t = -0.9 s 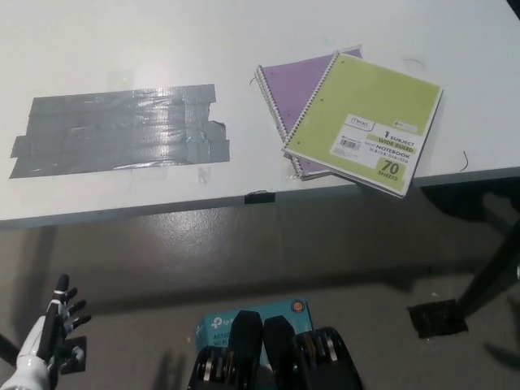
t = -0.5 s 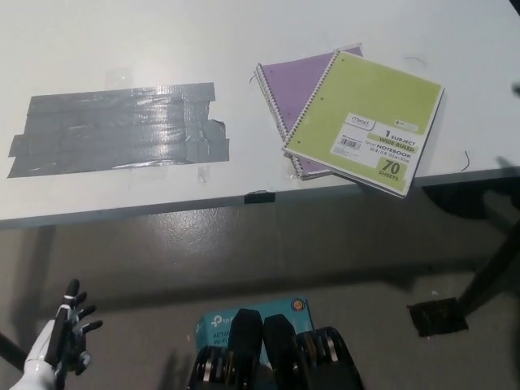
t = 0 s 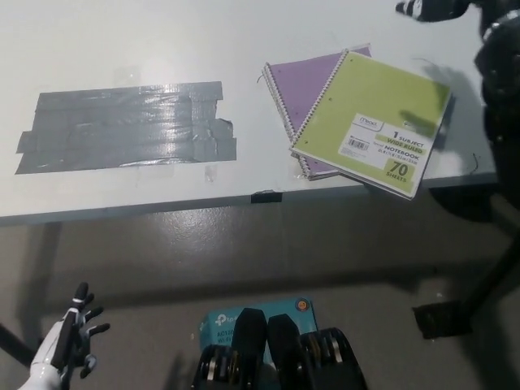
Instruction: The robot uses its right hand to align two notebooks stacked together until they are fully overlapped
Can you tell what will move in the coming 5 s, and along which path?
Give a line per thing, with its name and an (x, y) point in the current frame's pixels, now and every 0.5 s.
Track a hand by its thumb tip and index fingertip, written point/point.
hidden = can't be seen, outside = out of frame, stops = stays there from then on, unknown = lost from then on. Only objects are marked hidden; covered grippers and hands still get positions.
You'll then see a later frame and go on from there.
green spiral notebook: (368, 119) (368, 119) (368, 119) (368, 119) (363, 113) (366, 117) (369, 122) (373, 124) (365, 125) (361, 121) (353, 117)
left robot hand: (84, 284)/(93, 296) (94, 292)/(103, 304) (109, 300)/(117, 311) (123, 301)/(128, 311) (129, 302)/(134, 311) (130, 301)/(136, 310) (132, 301)/(140, 309) (133, 299)/(142, 307) (135, 298)/(144, 306) stops
right robot hand: (397, 8)/(451, 0) (370, 56)/(410, 0) (359, 105)/(396, 33) (357, 141)/(393, 67) (348, 140)/(371, 97) (354, 142)/(379, 109) (362, 156)/(369, 122) (377, 164)/(369, 128) (377, 165)/(364, 130) (374, 161)/(360, 125) (368, 154)/(353, 121)

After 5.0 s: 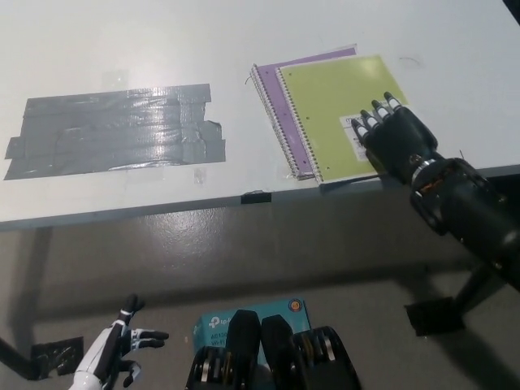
green spiral notebook: (353, 117) (348, 111) (347, 113) (345, 113) (344, 113) (343, 110) (339, 107) stops
left robot hand: (134, 296)/(145, 303) (136, 294)/(146, 301) (138, 295)/(148, 302) (141, 296)/(150, 302) (145, 297)/(154, 303) (146, 296)/(154, 301) (147, 296)/(155, 301) (148, 295)/(156, 301) (146, 302)/(154, 308) (140, 319)/(148, 326) (137, 330)/(146, 337)
right robot hand: (368, 154)/(353, 121) (344, 149)/(328, 118) (343, 151)/(327, 119) (340, 153)/(324, 121) (339, 153)/(322, 122) (339, 151)/(322, 119) (333, 151)/(314, 119) (332, 151)/(313, 120) (331, 127)/(309, 97) (331, 37)/(303, 28) (381, 37)/(353, 22)

